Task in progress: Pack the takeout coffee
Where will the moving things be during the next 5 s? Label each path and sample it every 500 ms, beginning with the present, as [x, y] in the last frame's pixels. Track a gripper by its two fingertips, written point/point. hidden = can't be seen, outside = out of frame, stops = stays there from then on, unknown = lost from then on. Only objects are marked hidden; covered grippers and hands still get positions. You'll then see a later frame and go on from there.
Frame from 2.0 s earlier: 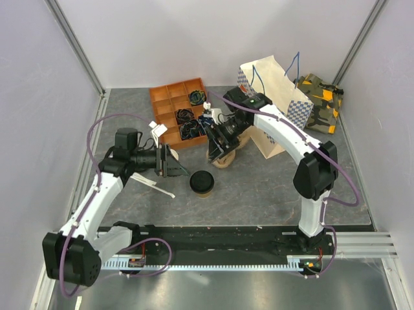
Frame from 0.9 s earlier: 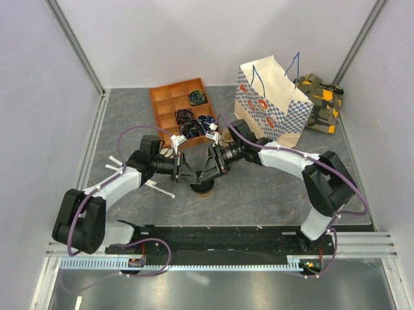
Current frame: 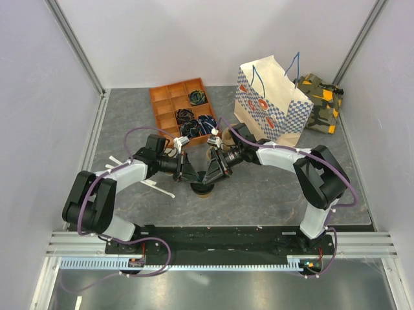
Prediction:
robot's left gripper: [202, 182]/[202, 181] [202, 182]/[202, 182] [202, 183]/[202, 183] [201, 182]/[201, 182] [201, 184]/[201, 184] [205, 188]/[205, 188] [205, 188]/[205, 188] [205, 189]/[205, 189] [205, 185]/[205, 185] [197, 175]/[201, 178] [206, 202]/[196, 228]
robot's right gripper: [204, 182]/[207, 184] [204, 182]/[207, 184] [204, 183]/[207, 185] [205, 184]/[208, 186] [203, 181]/[206, 183] [198, 173]/[201, 175] [199, 176]/[202, 179] [200, 177]/[202, 179] [199, 175]/[202, 178] [197, 161]/[201, 163] [220, 162]/[230, 158]

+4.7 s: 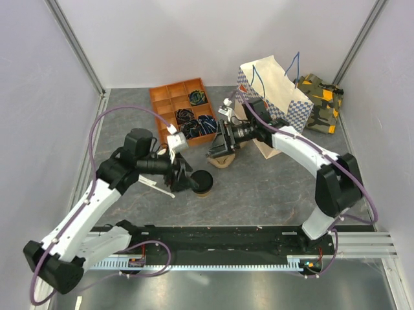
coffee cup with black lid: [201, 183] [201, 183] [201, 183] [201, 181] [200, 172] [198, 164] [195, 157] [192, 150] stops
robot's left gripper: [193, 170]/[199, 186] [209, 211]/[192, 227] [218, 205]/[201, 210] [213, 193]/[201, 198] [210, 180]/[198, 186] [207, 168]/[196, 175] [202, 158]/[192, 166] [212, 166]/[201, 175] [226, 171]/[219, 187] [199, 148]/[203, 161] [195, 141]/[200, 150]
robot's right gripper: [206, 156]/[213, 157] [229, 153]/[241, 150] [233, 147]/[245, 145] [234, 146]/[244, 145] [233, 146]/[243, 146] [233, 147]/[243, 147] [232, 147]/[242, 148] [233, 148]/[244, 148] [234, 140]/[245, 138] [221, 144]/[232, 136] [224, 150]/[233, 141]

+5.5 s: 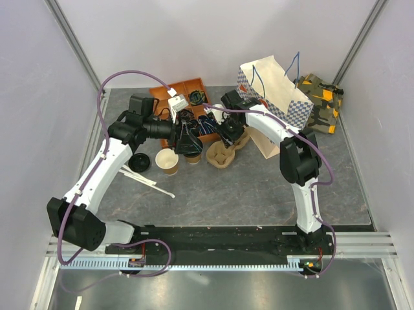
brown pulp cup carrier: [228, 146] [228, 146] [228, 146] [228, 146] [227, 146] [228, 147] [230, 151] [232, 158] stops
robot's left gripper: [197, 140]/[202, 149] [198, 142]/[202, 150] [198, 142]/[203, 150] [198, 143]/[203, 151] [198, 143]/[203, 152] [198, 145]/[202, 153] [196, 144]/[202, 151] [197, 149]/[202, 152] [200, 167]/[201, 177] [219, 185]/[216, 193] [225, 183]/[220, 191]
robot's right gripper: [227, 147]/[232, 142] [229, 145]/[232, 141] [226, 144]/[233, 135] [226, 146]/[232, 139] [226, 149]/[232, 142] [227, 148]/[231, 143] [228, 147]/[232, 141] [234, 161]/[235, 154] [231, 162]/[233, 155] [226, 157]/[232, 149] [230, 151]/[237, 145]

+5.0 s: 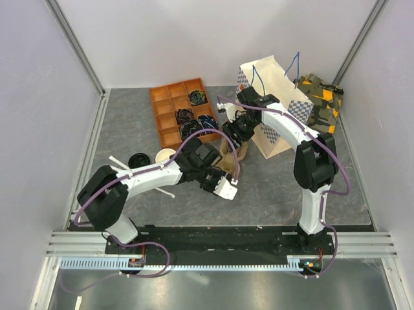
robot's left gripper: [225, 182]/[221, 190] [224, 176]/[221, 183] [224, 176]/[224, 176] [225, 172]/[223, 176] [226, 171]/[223, 178] [227, 172]/[223, 179] [227, 173]/[224, 179] [226, 173]/[225, 175] [224, 173]/[223, 175] stops

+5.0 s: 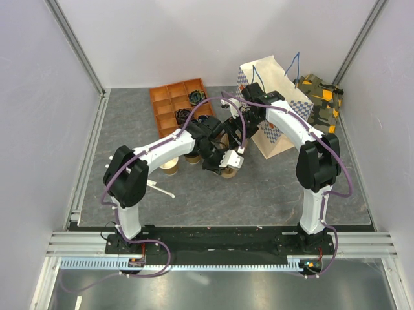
robot's left gripper: [222, 172]/[221, 174] [222, 172]/[221, 175] [222, 173]/[220, 178] [223, 174]/[221, 179] [222, 175]/[221, 178] [222, 175]/[220, 180] [222, 176]/[221, 179] [223, 173]/[222, 174] [221, 166]/[221, 168] stops
robot's right gripper: [231, 149]/[241, 139] [231, 148]/[241, 139] [231, 148]/[241, 139] [231, 148]/[241, 139] [231, 148]/[241, 139] [231, 148]/[242, 139] [231, 148]/[242, 139] [232, 148]/[242, 138] [233, 138]/[242, 131] [238, 149]/[244, 145] [231, 142]/[242, 138]

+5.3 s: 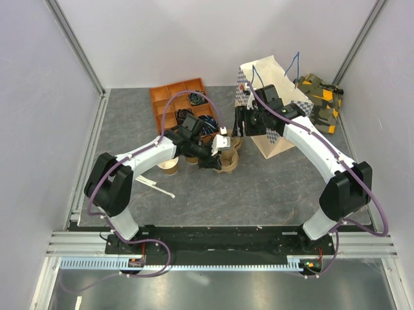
robot's left gripper: [221, 166]/[221, 167] [221, 164]/[221, 166] [221, 164]/[221, 166] [221, 165]/[221, 167] [220, 166]/[220, 168] [217, 154]/[219, 170] [219, 156]/[223, 167] [229, 156]/[233, 163] [232, 156]/[234, 159] [229, 154]/[234, 159] [230, 157]/[230, 157]
robot's right gripper: [233, 135]/[246, 134] [233, 139]/[242, 141] [232, 149]/[240, 150] [234, 149]/[238, 150] [235, 150]/[235, 150] [233, 149]/[233, 149] stops

